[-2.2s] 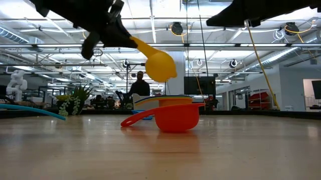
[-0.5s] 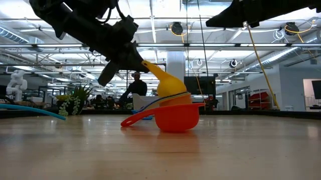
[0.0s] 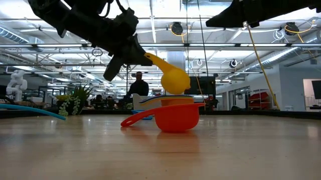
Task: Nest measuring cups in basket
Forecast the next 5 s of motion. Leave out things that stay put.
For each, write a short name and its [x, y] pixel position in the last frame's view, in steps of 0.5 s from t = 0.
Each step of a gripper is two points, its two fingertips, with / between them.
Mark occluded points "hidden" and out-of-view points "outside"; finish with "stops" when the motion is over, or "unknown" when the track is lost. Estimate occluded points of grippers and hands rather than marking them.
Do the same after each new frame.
yellow measuring cup: [172, 78] [171, 83] [174, 88] [174, 92] [174, 93] [174, 96] [173, 99] stops
robot's left gripper: [153, 61]/[152, 61] [152, 66]/[152, 67] [154, 75]/[153, 77] [153, 75]/[151, 84] [144, 83]/[141, 94] [138, 73]/[140, 76] [132, 64]/[138, 60] [129, 86]/[136, 86] [137, 99]/[149, 101] [144, 98]/[155, 99] [148, 103]/[155, 104]
robot's right gripper: [208, 25]/[208, 25] [207, 26]/[207, 26] [207, 26]/[207, 26] [207, 26]/[207, 26] [208, 30]/[208, 30] [212, 39]/[212, 39] [214, 31]/[214, 31] [215, 34]/[216, 35] [221, 50]/[223, 51] [219, 52]/[221, 52] [218, 45]/[219, 45]

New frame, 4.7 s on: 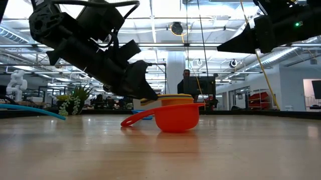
teal measuring cup: [23, 109] [23, 109] [23, 109] [23, 109] [23, 109] [23, 109] [23, 110] [23, 111] [23, 112] [12, 117] [3, 122]
robot's left gripper: [147, 98]/[157, 98] [149, 104]/[154, 104] [148, 103]/[155, 104] [131, 88]/[141, 84] [69, 91]/[71, 69] [36, 109]/[43, 85] [29, 134]/[34, 111] [29, 131]/[29, 103] [27, 126]/[36, 92] [20, 115]/[18, 107] outside
robot's right gripper: [219, 49]/[220, 49] [218, 44]/[219, 43] [217, 43]/[219, 42] [224, 35]/[225, 36] [241, 18]/[239, 23] [254, 13]/[249, 20] [277, 1]/[269, 11] [276, 14]/[268, 23] [276, 6]/[268, 16] stops

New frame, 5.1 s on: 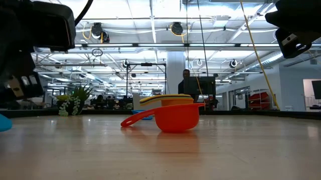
teal measuring cup: [2, 123] [2, 123] [2, 123] [2, 123] [2, 123] [2, 123] [2, 123] hidden [53, 16] hidden hidden
robot's left gripper: outside [1, 69]/outside outside [36, 90]/[22, 30] [8, 95]/outside [17, 130]/outside outside outside outside outside outside
robot's right gripper: [276, 7]/[268, 16] [267, 11]/[260, 19] [249, 17]/[244, 24] [240, 25]/[236, 31] [243, 44]/[238, 49] [245, 41]/[240, 46] [247, 42]/[241, 47] [246, 40]/[241, 45] [229, 14]/[226, 20] outside outside

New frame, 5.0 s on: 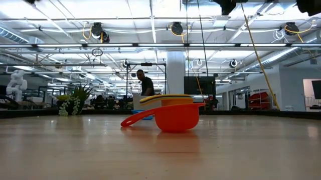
teal measuring cup: hidden hidden hidden [152, 0] hidden hidden hidden hidden hidden hidden [170, 0]
robot's right gripper: outside outside/[178, 3] outside/[172, 6] [163, 5]/[166, 14] [163, 0]/[164, 10] outside/[156, 5] [155, 1]/[155, 6] [157, 7]/[157, 11] [162, 1]/[162, 6] [168, 2]/[167, 7] [168, 7]/[168, 8]

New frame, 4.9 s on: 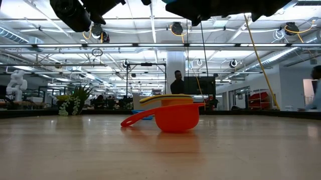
teal measuring cup: [169, 0] [176, 1] [190, 3] [197, 1] [193, 1] [187, 1] hidden hidden hidden hidden hidden
robot's right gripper: [168, 7]/[168, 8] [173, 11]/[173, 11] [196, 12]/[196, 12] outside outside outside outside outside outside outside outside

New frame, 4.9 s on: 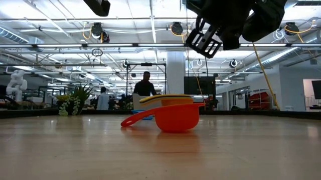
teal measuring cup: hidden [190, 1] [167, 20] [170, 42] [175, 58] [180, 73] [182, 83] [181, 86] [179, 88] [178, 91] [177, 94]
robot's left gripper: outside outside outside [149, 19]/[149, 19] [155, 46]/[155, 46] [167, 57]/[167, 57] [167, 62]/[167, 63] [165, 63]/[165, 63] [161, 69]/[160, 75] [158, 60]/[156, 75] [149, 70]/[146, 79]
robot's right gripper: outside outside/[190, 12] [188, 20]/[182, 44] [204, 48]/[207, 56] [208, 24]/[206, 37] [210, 34]/[208, 46] [211, 32]/[209, 45] [211, 32]/[208, 45] [211, 32]/[208, 45] [212, 20]/[207, 35] [216, 16]/[209, 33]

